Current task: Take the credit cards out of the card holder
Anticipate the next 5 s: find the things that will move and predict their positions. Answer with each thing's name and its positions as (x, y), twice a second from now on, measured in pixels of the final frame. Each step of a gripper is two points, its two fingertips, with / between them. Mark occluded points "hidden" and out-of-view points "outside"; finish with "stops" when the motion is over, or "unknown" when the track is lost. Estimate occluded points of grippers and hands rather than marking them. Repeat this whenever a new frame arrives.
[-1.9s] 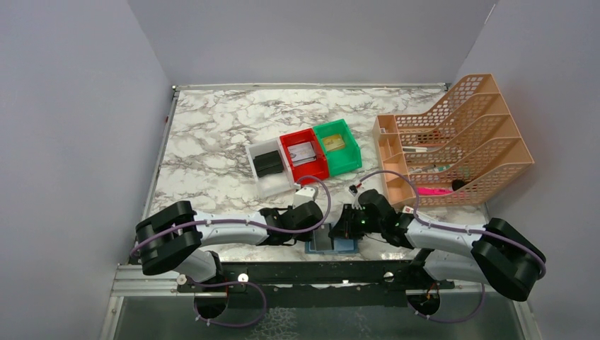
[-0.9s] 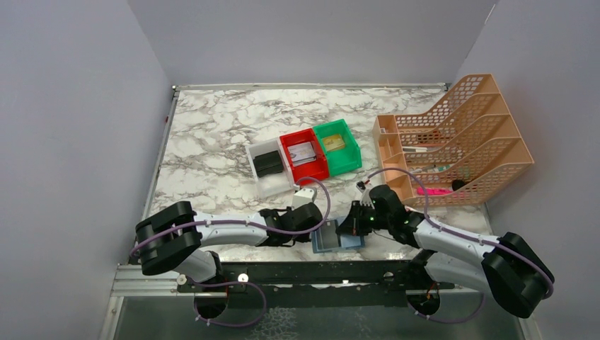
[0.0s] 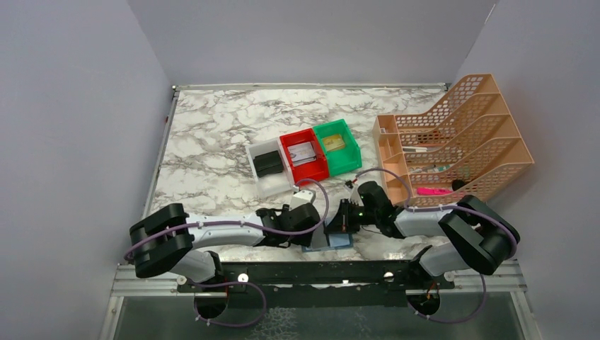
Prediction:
robot's right gripper: (326, 230)/(326, 230) (327, 231)/(327, 232) (330, 228)/(330, 228) (328, 234)/(330, 234) (328, 232)/(328, 232) (339, 231)/(339, 231) (335, 232)/(335, 232) (326, 234)/(326, 234) (324, 236)/(324, 236) (324, 237)/(324, 237) (335, 233)/(335, 233)

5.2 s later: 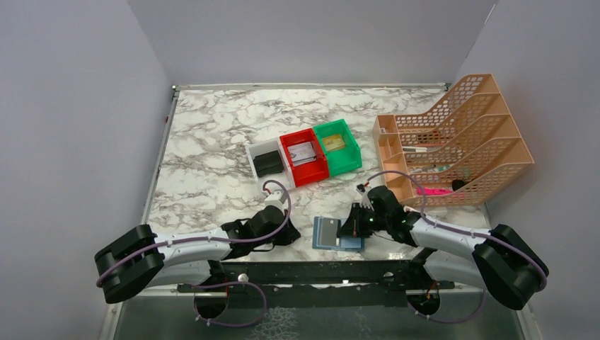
blue card holder: (338, 235) (329, 236) (327, 236) (326, 235) (327, 235) stops
robot's left gripper: (300, 235)/(300, 235) (309, 227)/(315, 228) (309, 234)/(312, 235) (311, 235)/(312, 236) (312, 237)/(312, 237) (313, 237)/(313, 237) (315, 237)/(315, 237) stops
robot's right gripper: (338, 234)/(339, 234) (323, 235)/(323, 235) (321, 235)/(322, 235) (322, 233)/(324, 234) (325, 231)/(326, 231) (330, 228)/(330, 228) (334, 227)/(334, 227) (336, 224)/(337, 224) (331, 227)/(336, 227) stops

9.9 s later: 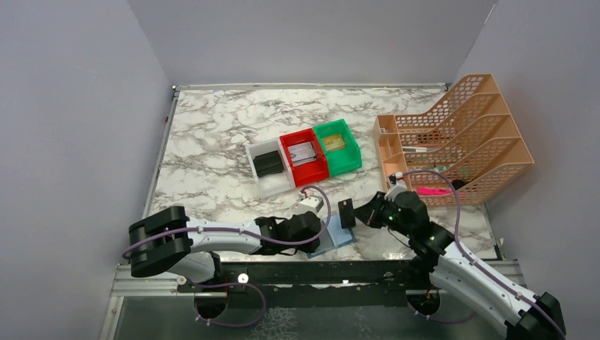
black credit card: (346, 213) (331, 228) (323, 227) (321, 223) (320, 222) (320, 222) (320, 223) (322, 228) (321, 230) (319, 197) (304, 172)
robot's left gripper: (315, 242)/(319, 243) (298, 224)/(314, 228) (298, 227)/(310, 229) (304, 223)/(313, 224) (310, 220)/(316, 220) (315, 220)/(316, 220) (316, 220)/(316, 220) (318, 226)/(318, 226) (314, 224)/(318, 226) (275, 200)/(296, 199) (231, 192)/(256, 183)
robot's right gripper: (352, 212)/(352, 212) (336, 225)/(336, 225) (329, 223)/(329, 223) (327, 220)/(327, 220) (327, 219)/(327, 219) (327, 220)/(327, 220) (327, 223)/(328, 223) (325, 227)/(325, 227) (325, 229)/(325, 229) (324, 196)/(324, 196) (307, 168)/(307, 168)

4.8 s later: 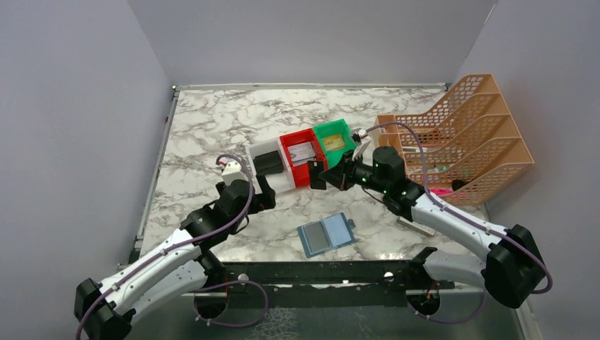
black credit card: (317, 175) (285, 169) (267, 165) stops
robot's left gripper: (248, 196)/(273, 191) (215, 191)/(238, 178) (209, 193)/(232, 178) (209, 193)/(232, 178) (208, 192)/(232, 178) (209, 192)/(233, 178) (214, 189)/(237, 176) (221, 190)/(244, 178) (225, 190)/(248, 179) stops
robot's right gripper: (319, 175)/(319, 175) (283, 173)/(283, 173) (266, 159)/(266, 159) (264, 160)/(264, 160) (263, 160)/(264, 157) (266, 160)/(268, 155) (292, 174)/(299, 168) (317, 228)/(325, 223) (316, 237)/(324, 232) (312, 234)/(316, 232) (313, 234)/(313, 234)

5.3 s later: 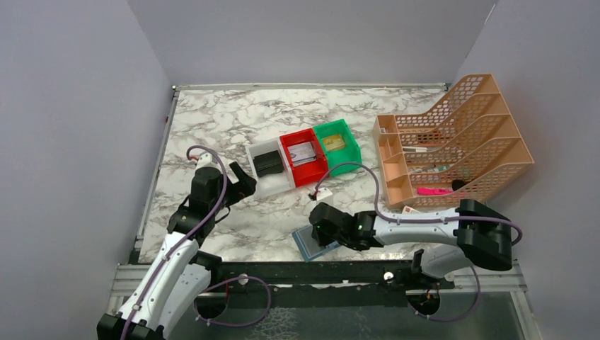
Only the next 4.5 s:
blue card holder: (320, 237) (317, 237) (314, 237) (312, 237) (312, 239) (312, 239) (310, 240) (306, 240) (307, 239) (311, 233)
robot's left gripper: (233, 190)/(255, 180) (253, 192)/(274, 188) (254, 193)/(275, 190) (255, 194)/(276, 191) (264, 199)/(282, 198) (268, 200)/(285, 200) (265, 200)/(283, 199) (264, 199)/(283, 198) (265, 202)/(283, 200) (274, 213)/(291, 212)
robot's right gripper: (313, 234)/(313, 234) (308, 237)/(319, 232) (305, 237)/(310, 234) (306, 235)/(306, 235) (306, 229)/(306, 229) (309, 238)/(319, 231) (306, 250)/(316, 241) (304, 245)/(306, 244) (306, 245)/(306, 245) (313, 232)/(313, 232)

